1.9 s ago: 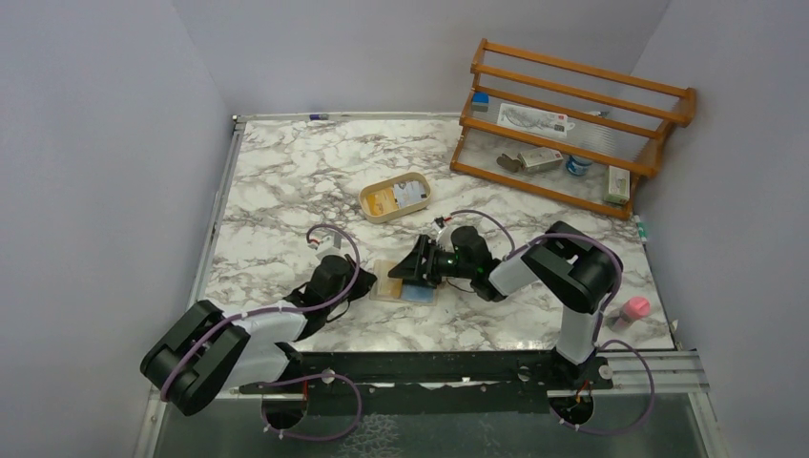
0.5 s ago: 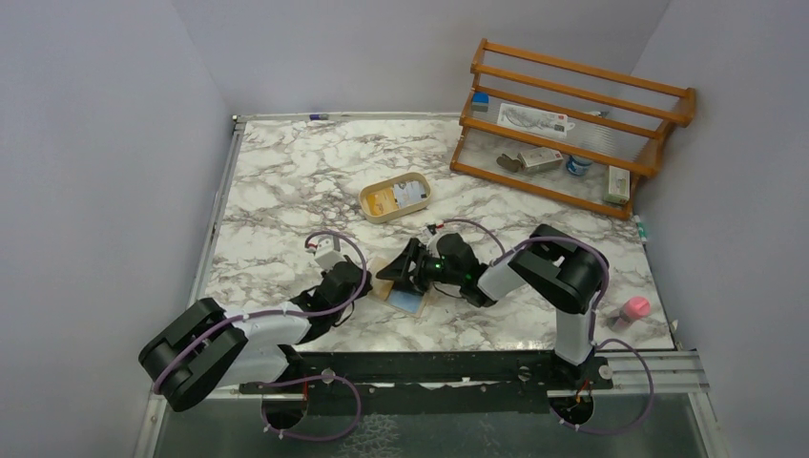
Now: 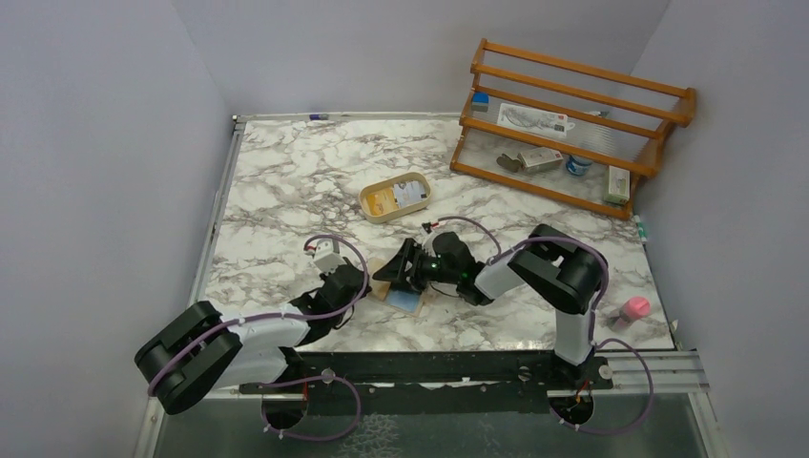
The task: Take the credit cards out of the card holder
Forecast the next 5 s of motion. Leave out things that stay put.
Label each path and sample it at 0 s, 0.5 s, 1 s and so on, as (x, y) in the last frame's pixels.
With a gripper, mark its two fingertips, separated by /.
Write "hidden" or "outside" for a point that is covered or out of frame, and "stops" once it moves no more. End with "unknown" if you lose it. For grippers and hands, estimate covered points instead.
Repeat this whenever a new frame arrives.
robot's left gripper: (368, 275)/(368, 275) (363, 276)/(363, 276) (364, 279)/(364, 279) (367, 282)/(367, 282) (363, 282)/(363, 282) (366, 283)/(366, 283) (370, 286)/(370, 286) (371, 286)/(371, 286) (370, 286)/(370, 286) (370, 287)/(384, 281) (378, 283)/(389, 278)
robot's right gripper: (374, 275)/(386, 284) (369, 275)/(376, 283) (356, 271)/(372, 279) (368, 279)/(388, 287) (366, 278)/(380, 286) (374, 280)/(386, 287) (384, 282)/(393, 288) (390, 282)/(396, 287) (398, 282)/(405, 287) stops

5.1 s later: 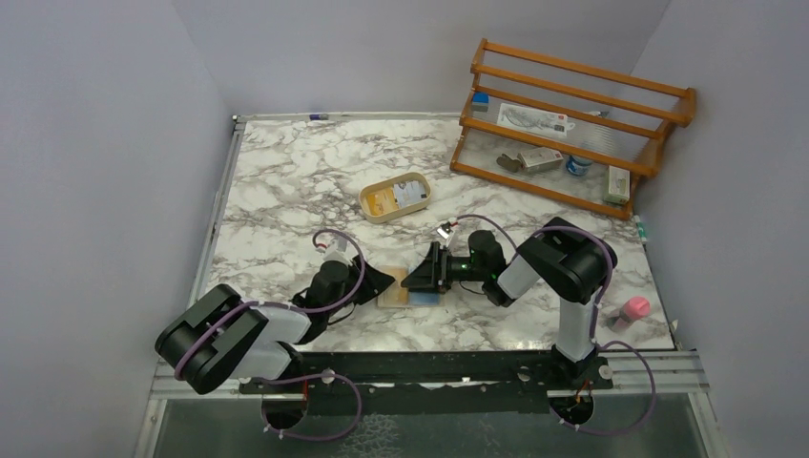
robot's left gripper: (386, 282)/(393, 278) (381, 287)/(384, 284) (381, 286)/(382, 286) (380, 286)/(380, 286) stops
robot's right gripper: (402, 283)/(409, 288) (403, 283)/(409, 288) (403, 283)/(409, 289) (403, 282)/(411, 287) (401, 277)/(414, 280) (392, 282)/(406, 284) (387, 282)/(400, 287) (373, 292)/(385, 297) (376, 292)/(387, 297) (386, 284)/(397, 289) (397, 295)/(401, 297)

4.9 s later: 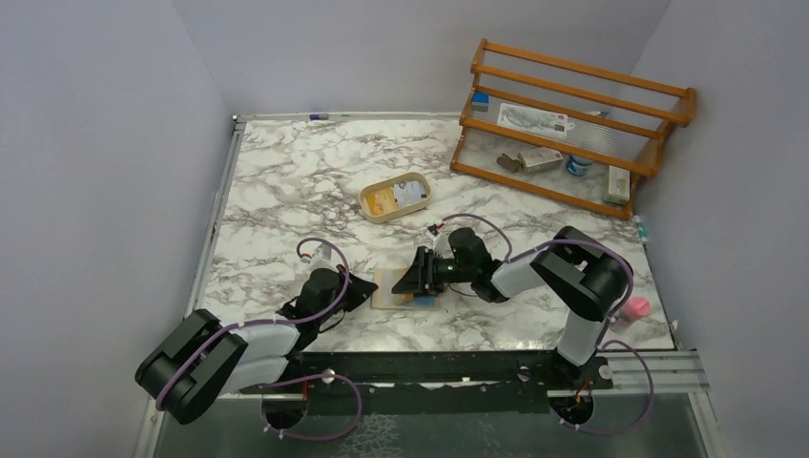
yellow credit card: (403, 285) (415, 285) (406, 224) (389, 194) (388, 196) (382, 196) stops
robot's left gripper: (376, 285)/(376, 285) (376, 285)/(376, 285) (375, 285)/(375, 285) (375, 285)/(375, 285) (375, 285)/(375, 285) (375, 285)/(375, 285) (374, 285)/(374, 285) (374, 287)/(374, 287) (368, 266)/(368, 266) (368, 275)/(368, 275) (366, 278)/(366, 278)
robot's right gripper: (393, 291)/(401, 293) (409, 294)/(409, 294) (404, 235)/(404, 235) (389, 205)/(389, 205) (387, 208)/(387, 208) (382, 202)/(383, 202) (377, 205)/(382, 204) (383, 194)/(399, 189) (380, 219)/(395, 212) (357, 267)/(369, 266) (349, 272)/(361, 272)

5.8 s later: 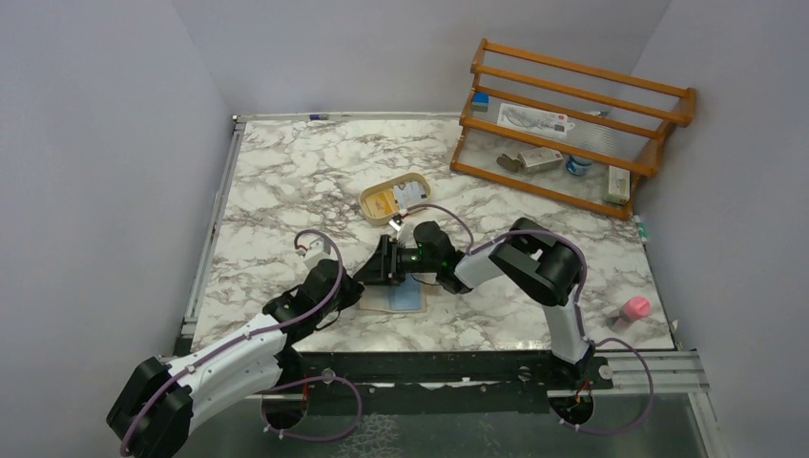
robot's right gripper: (354, 279)/(364, 283) (356, 275)/(370, 277) (383, 286)/(401, 287) (391, 276)/(408, 275) (376, 293)/(390, 294) (372, 292)/(384, 294) (372, 290)/(386, 291) (366, 285)/(377, 288) (357, 284)/(369, 290) (355, 287)/(367, 293) (367, 272)/(378, 279)

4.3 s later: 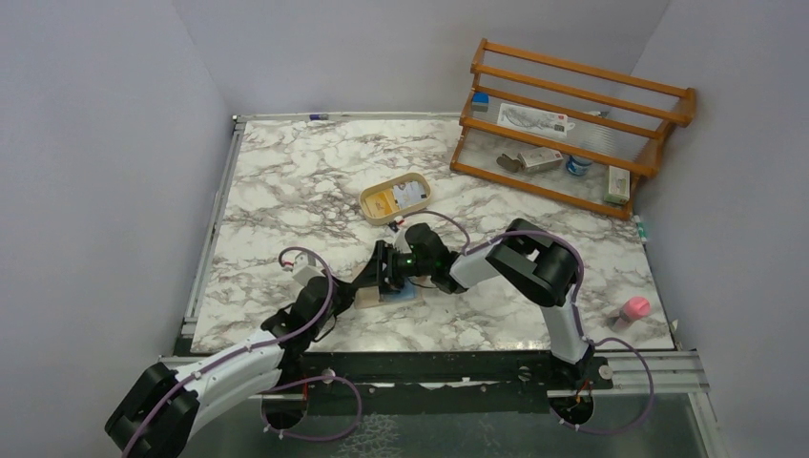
robot's right gripper: (353, 286)/(364, 292) (365, 276)/(377, 283) (370, 276)/(382, 283) (366, 286)/(379, 291) (350, 290)/(363, 295) (347, 286)/(360, 294) (350, 274)/(363, 283) (356, 267)/(367, 276) (364, 287)/(377, 294) (373, 273)/(389, 277) (376, 245)/(390, 246)

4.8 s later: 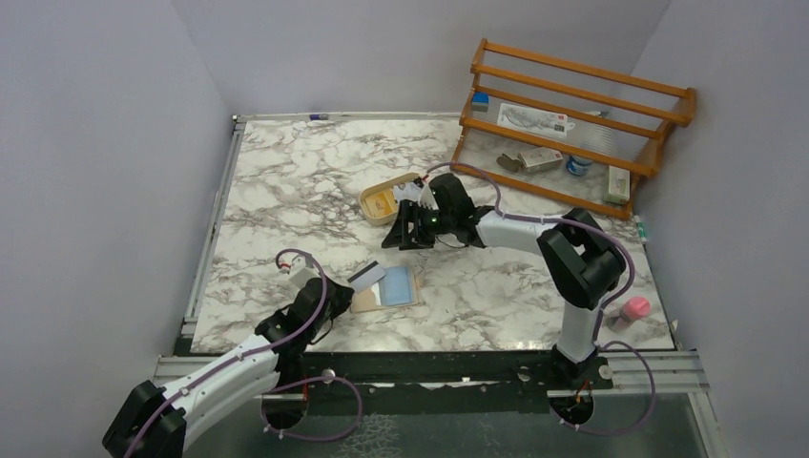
tan and blue card holder: (383, 290) (383, 290) (383, 290) (383, 290) (383, 290) (383, 290) (383, 290) (385, 290) (388, 290) (389, 290) (395, 279)
grey card with black stripe: (367, 276) (368, 276) (368, 276) (367, 275) (369, 266) (386, 201) (402, 172) (406, 184) (408, 192) stops
robot's left gripper: (350, 290)/(350, 290) (352, 289)/(352, 289) (352, 288)/(352, 288) (352, 288)/(352, 288) (352, 289)/(352, 289) (350, 290)/(350, 290) (350, 290)/(350, 290) (353, 290)/(353, 290) (357, 289)/(357, 289) (358, 288)/(358, 288) (365, 279)/(365, 279)
robot's right gripper: (383, 246)/(399, 249) (375, 254)/(389, 254) (366, 266)/(377, 265) (366, 266)/(374, 266) (368, 268)/(368, 268) (397, 181)/(397, 181) (405, 169)/(406, 169) (407, 157)/(409, 156) (414, 171)/(416, 169) (416, 164)/(431, 149) (434, 234)/(448, 224)

